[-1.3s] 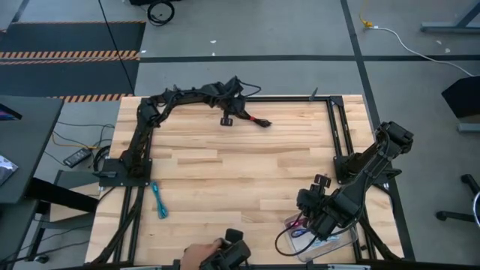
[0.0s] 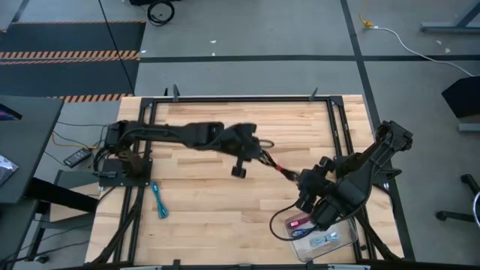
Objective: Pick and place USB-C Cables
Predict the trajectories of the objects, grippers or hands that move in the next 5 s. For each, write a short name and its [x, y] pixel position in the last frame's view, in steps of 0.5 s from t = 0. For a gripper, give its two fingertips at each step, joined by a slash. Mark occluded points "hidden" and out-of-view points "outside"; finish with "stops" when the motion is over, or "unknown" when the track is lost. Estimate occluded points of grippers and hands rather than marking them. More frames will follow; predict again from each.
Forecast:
black cable with red strap: [280, 169] [287, 186] [295, 204] [303, 221] [295, 217] [293, 216] [293, 216] [293, 216] [293, 216] [295, 216] [298, 217]
robot's left gripper: [261, 154]/[261, 154] [272, 184]/[271, 185] [289, 197]/[289, 198] [295, 199]/[295, 200] [299, 199]/[297, 207] [300, 200]/[296, 211] [300, 200]/[296, 212] [268, 187]/[264, 198] [249, 183]/[245, 194] [245, 187]/[243, 198] [226, 185]/[225, 196]
robot's right gripper: [297, 184]/[304, 172] [303, 210]/[308, 198] [314, 210]/[320, 198] [311, 206]/[317, 194] [311, 206]/[317, 194] [309, 209]/[315, 197] [302, 216]/[306, 204] [297, 221]/[301, 209] [294, 217]/[297, 205] [287, 216]/[290, 203] [292, 215]/[293, 213]

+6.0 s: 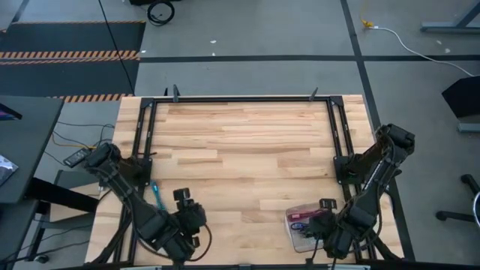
teal cable: [159, 201] [159, 201] [159, 201] [159, 201] [159, 201] [159, 201] [159, 200] [196, 203] [216, 205] [230, 205] [244, 206]
robot's left gripper: [201, 205]/[203, 216] [195, 217]/[197, 228] [166, 219]/[169, 230] [157, 219]/[152, 227] [159, 209]/[153, 215] [160, 197]/[154, 203] [163, 201]/[160, 204] [198, 202]/[197, 203] [232, 190]/[233, 192] [252, 205]/[251, 207] [252, 207]/[252, 210]
robot's right gripper: [322, 237]/[321, 227] [311, 242]/[311, 228] [282, 239]/[281, 224] [268, 252]/[261, 236] [269, 254]/[262, 237] [268, 254]/[261, 238] [270, 256]/[264, 240] [268, 253]/[261, 237] [267, 254]/[261, 237] [259, 237]/[256, 221] [259, 220]/[259, 205]

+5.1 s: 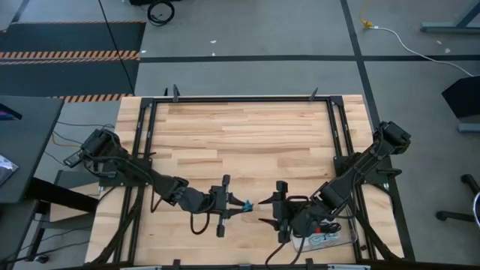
black cable with red strap: [318, 229] [318, 229] [318, 229] [318, 229] [317, 229] [316, 229] [316, 229] [316, 229] [316, 229] [305, 223] [290, 215]
teal cable: [247, 206] [247, 206] [247, 205] [259, 207] [290, 214] [315, 222] [315, 226] [316, 227] [316, 227] [305, 220] [290, 212]
clear plastic container: [321, 225] [321, 225] [321, 225] [321, 225] [321, 225] [321, 225] [321, 225] [321, 225] [321, 225] [308, 219] [293, 211]
magenta cable: hidden hidden hidden hidden hidden [309, 214] [309, 214] [309, 214] [309, 214] [299, 209] [285, 201]
dark blue cable: hidden hidden hidden hidden hidden [308, 224] [308, 224] [308, 224] [308, 224] [297, 217] [283, 209]
light blue cable: [324, 238] [324, 238] [324, 238] [324, 238] [324, 238] [324, 238] [324, 238] [324, 238] [324, 238] [312, 232] [297, 225]
robot's left gripper: [252, 208]/[251, 210] [251, 209]/[251, 211] [252, 209]/[251, 211] [252, 207]/[251, 211] [248, 211]/[247, 219] stops
robot's right gripper: [259, 219]/[259, 204] [251, 212]/[252, 197] [240, 212]/[241, 200] [252, 204]/[253, 203] [295, 219]/[295, 217] [329, 230]/[329, 227] [326, 234]/[326, 224] [319, 208]/[319, 199] [315, 209]/[315, 200] [317, 206]/[317, 198] [307, 205]/[307, 205]

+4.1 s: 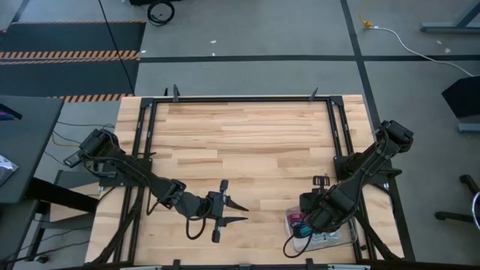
black cable with red strap: [317, 229] [302, 221] [287, 213] [271, 203] [256, 189] [245, 182] [236, 178] [240, 176] stops
teal cable: [317, 227] [302, 218] [287, 210] [271, 199] [257, 185] [245, 178] [237, 173] [242, 171] stops
clear plastic container: [321, 225] [305, 217] [289, 209] [273, 199] [258, 185] [245, 178] [235, 172] [239, 169] stops
magenta cable: [309, 214] [296, 207] [283, 200] [269, 190] [255, 176] [245, 171] [237, 166] [241, 164] stops
dark blue cable: [308, 224] [294, 216] [280, 207] [266, 196] [252, 181] [241, 175] [233, 170] [236, 169] stops
light blue cable: [324, 238] [309, 231] [293, 224] [277, 213] [263, 198] [251, 191] [243, 186] [247, 184] stops
robot's left gripper: [249, 211]/[248, 219] [249, 211]/[248, 219] [249, 211]/[248, 218] [237, 217]/[235, 225] [212, 198]/[210, 204] [209, 175]/[208, 180] [192, 170]/[191, 174] [189, 177]/[188, 181] stops
robot's right gripper: [315, 208]/[315, 200] [316, 206]/[316, 199] [304, 204]/[304, 204] [275, 180]/[275, 180] [261, 167]/[261, 167] [248, 164]/[248, 164] [238, 154]/[238, 154] [247, 152]/[247, 152] [246, 154]/[246, 153] [247, 156]/[247, 153] [246, 153]/[246, 148]

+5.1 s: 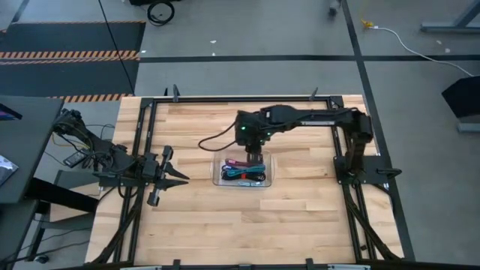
robot's left gripper: [189, 179]/[188, 182] [189, 179]/[188, 183] [190, 176]/[189, 179] [190, 175]/[190, 176] [195, 168]/[195, 168] [176, 158]/[176, 158] [179, 167]/[179, 167] [181, 161]/[181, 162] [182, 158]/[182, 159] [186, 156]/[186, 157] [187, 156]/[187, 156]
robot's right gripper: [246, 152]/[246, 146] [252, 155]/[252, 148] [263, 158]/[263, 151] [289, 165]/[289, 164] [296, 168]/[296, 168] [304, 168]/[303, 168] [301, 174]/[301, 174] [302, 173]/[302, 172] [300, 167]/[300, 167] [298, 165]/[298, 165] [301, 162]/[300, 162]

